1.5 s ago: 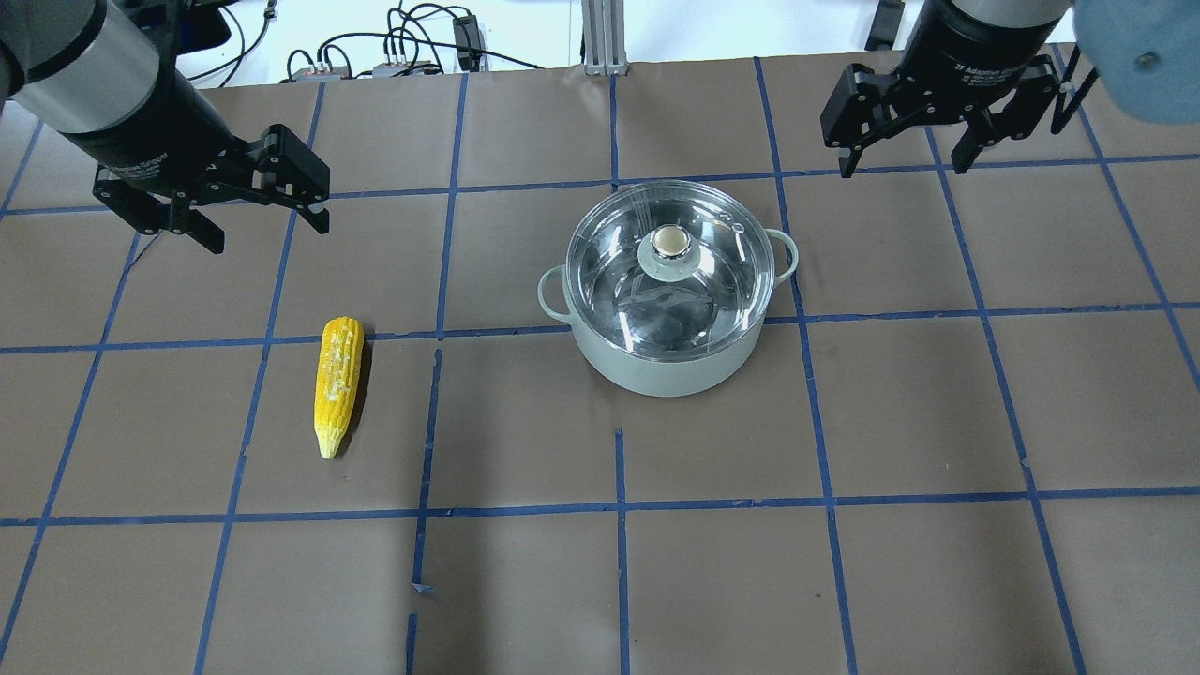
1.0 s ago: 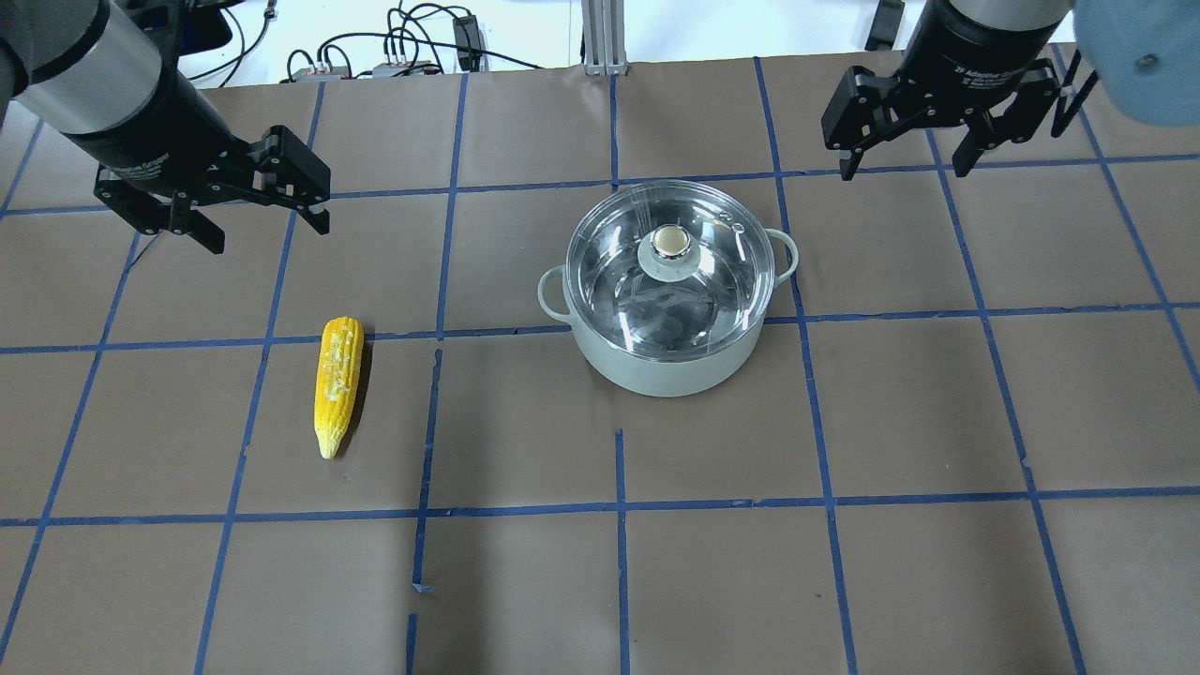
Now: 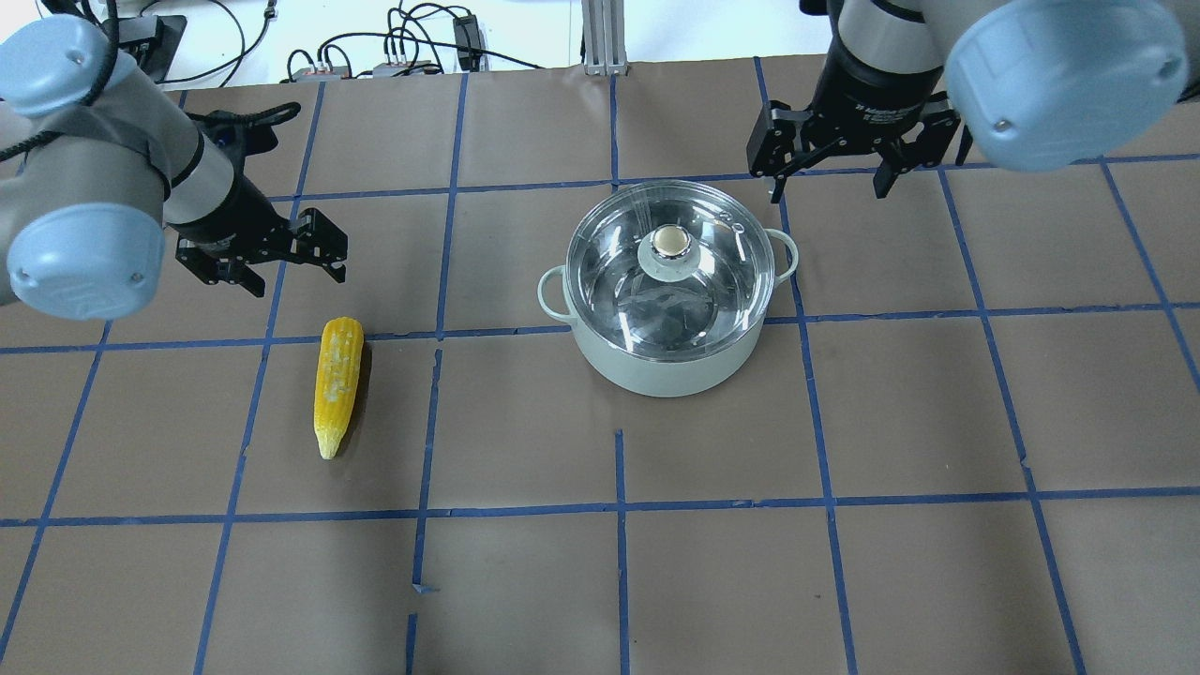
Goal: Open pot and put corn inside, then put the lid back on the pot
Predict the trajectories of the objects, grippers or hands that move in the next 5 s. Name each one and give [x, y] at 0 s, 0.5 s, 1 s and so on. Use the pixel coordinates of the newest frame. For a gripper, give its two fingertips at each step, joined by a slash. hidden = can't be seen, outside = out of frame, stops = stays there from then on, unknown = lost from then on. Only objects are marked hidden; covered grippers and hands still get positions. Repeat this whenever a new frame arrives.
yellow corn cob: [337, 384] [337, 384] [337, 384] [333, 384] [324, 384] [315, 384] [272, 363] [270, 334] [275, 312] [279, 310] [284, 307]
glass pot lid with knob: [669, 268] [669, 268] [669, 268] [669, 268] [669, 268] [669, 268] [670, 268] [673, 267] [673, 266] [675, 253] [714, 204]
robot's left gripper: [264, 288]/[339, 275] [300, 340]/[366, 329] [312, 357]/[375, 351] [310, 354]/[372, 354] [321, 351]/[358, 351] [311, 342]/[328, 342] [264, 321]/[282, 319] [272, 288]/[291, 288] [288, 266]/[309, 266] stops
robot's right gripper: [778, 197]/[876, 193] [708, 206]/[794, 201] [670, 208]/[753, 210] [643, 227]/[725, 224] [625, 238]/[705, 230] [633, 245]/[711, 234] [638, 243]/[712, 234] [650, 244]/[702, 238] [654, 245]/[696, 240] [652, 230]/[694, 225] [680, 178]/[725, 172]

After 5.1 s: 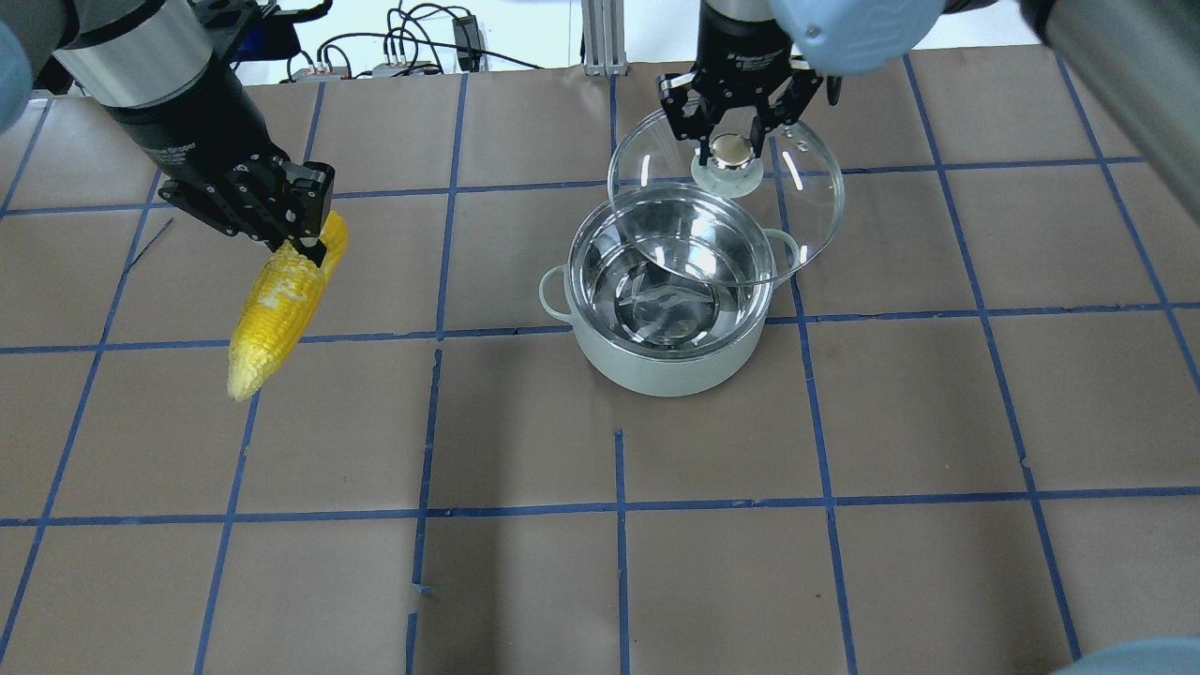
yellow corn cob: [285, 306] [323, 293] [361, 280] [480, 270] [580, 270] [631, 253] [658, 253] [666, 258] [669, 256] [673, 266] [678, 285]
glass pot lid with knob: [726, 189] [802, 197] [879, 205] [890, 237] [884, 248] [889, 251] [901, 241] [905, 241] [903, 244] stops
robot's left gripper: [298, 260]/[318, 261] [300, 260]/[320, 260] [342, 242]/[362, 241] [473, 228]/[492, 226] [568, 238]/[585, 235] [607, 213]/[623, 209] [635, 210]/[651, 206] [641, 231]/[657, 228] [645, 218]/[660, 213] [625, 221]/[673, 209] [599, 211]/[671, 197]
robot's right gripper: [706, 159]/[753, 153] [832, 124]/[885, 116] [874, 157]/[933, 149] [868, 200]/[927, 193] [865, 215]/[921, 208] [868, 218]/[925, 211] [885, 204]/[942, 197] [888, 207]/[945, 202] [886, 208]/[943, 203] [884, 211]/[941, 206] [881, 218]/[937, 213]

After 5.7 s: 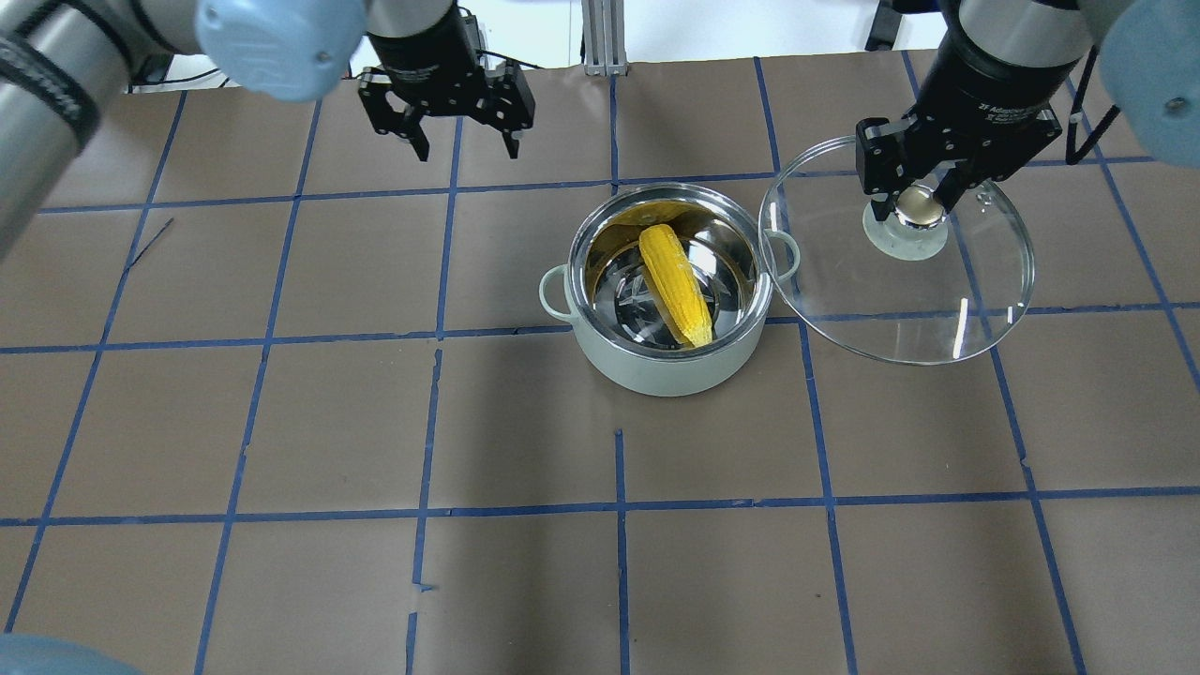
glass pot lid with knob: [896, 248] [898, 248] [898, 248] [898, 248] [899, 248] [890, 245] [824, 242] [734, 260] [694, 263] [672, 258] [668, 263]
robot's left gripper: [432, 156]/[514, 153] [325, 164]/[420, 158] [286, 220]/[383, 212] [281, 241]/[377, 233] stops
robot's right gripper: [880, 214]/[936, 209] [881, 212]/[936, 207] [881, 213]/[937, 208] [882, 211]/[938, 206] [881, 212]/[937, 207] [877, 212]/[933, 207] [810, 210]/[862, 206] [710, 233]/[756, 228] [678, 235]/[723, 228] [651, 229]/[694, 223] [647, 237]/[689, 230]

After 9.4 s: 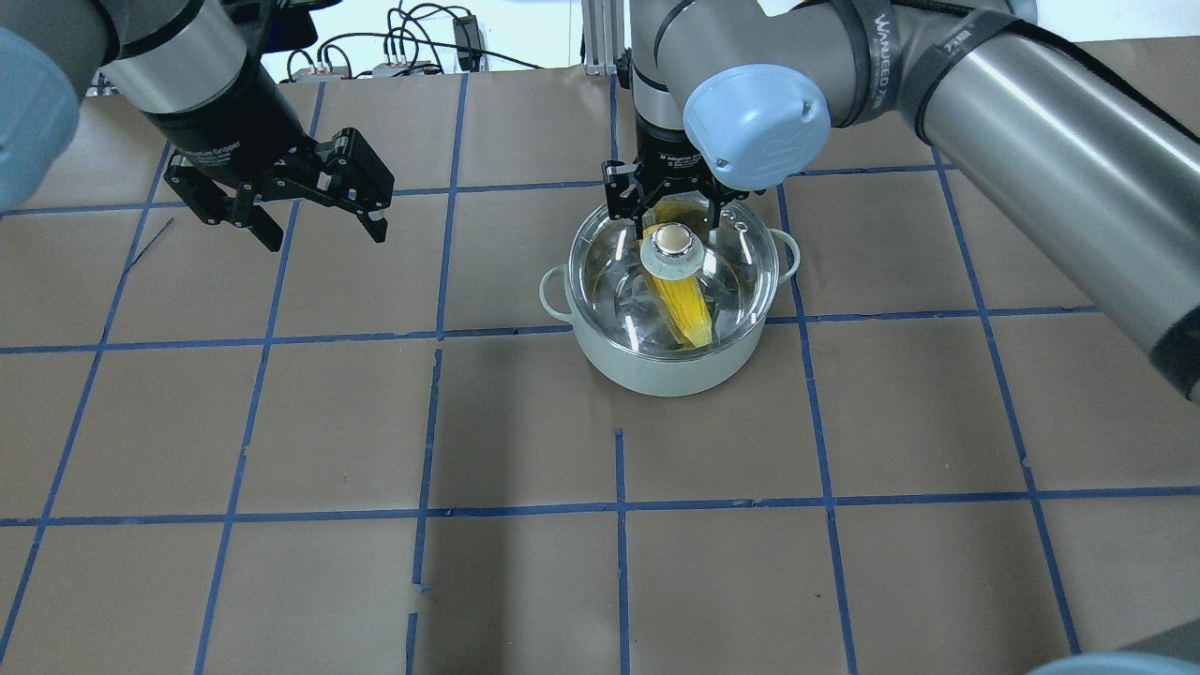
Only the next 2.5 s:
robot's left gripper: [283, 243]/[379, 234] [283, 243]/[379, 234] [284, 243]/[379, 234] [282, 239]/[378, 231] [286, 239]/[379, 233] [285, 218]/[377, 213]
robot's right gripper: [644, 232]/[711, 223] [692, 170]/[777, 165] [794, 114]/[888, 116] [816, 132]/[915, 135] [821, 134]/[920, 137] [827, 138]/[927, 140]

